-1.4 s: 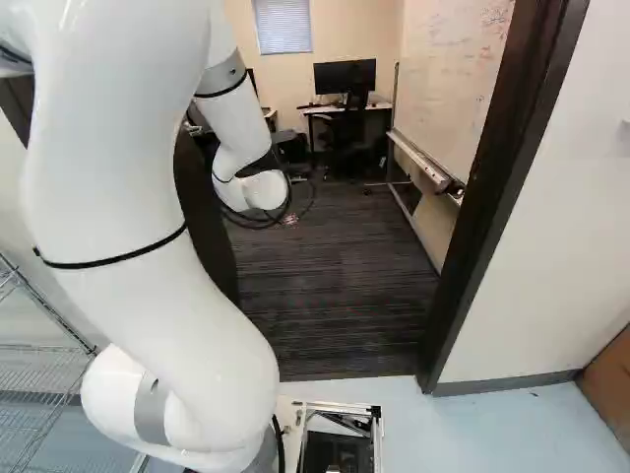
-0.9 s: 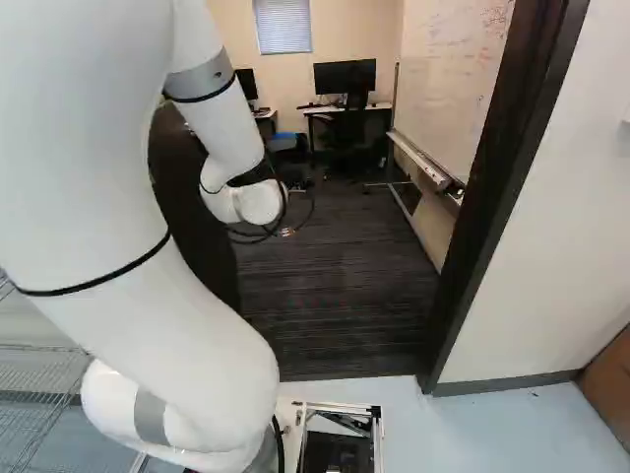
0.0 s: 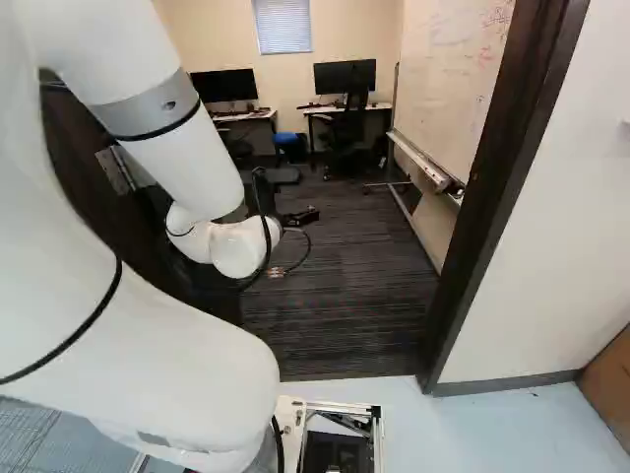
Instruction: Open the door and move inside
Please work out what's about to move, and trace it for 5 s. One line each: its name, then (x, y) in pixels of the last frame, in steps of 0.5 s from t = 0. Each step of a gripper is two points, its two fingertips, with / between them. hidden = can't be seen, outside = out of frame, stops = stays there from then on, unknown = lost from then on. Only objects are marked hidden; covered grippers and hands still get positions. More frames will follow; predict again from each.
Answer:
black robot gripper: (244, 189)/(274, 188) (244, 200)/(275, 200) stops

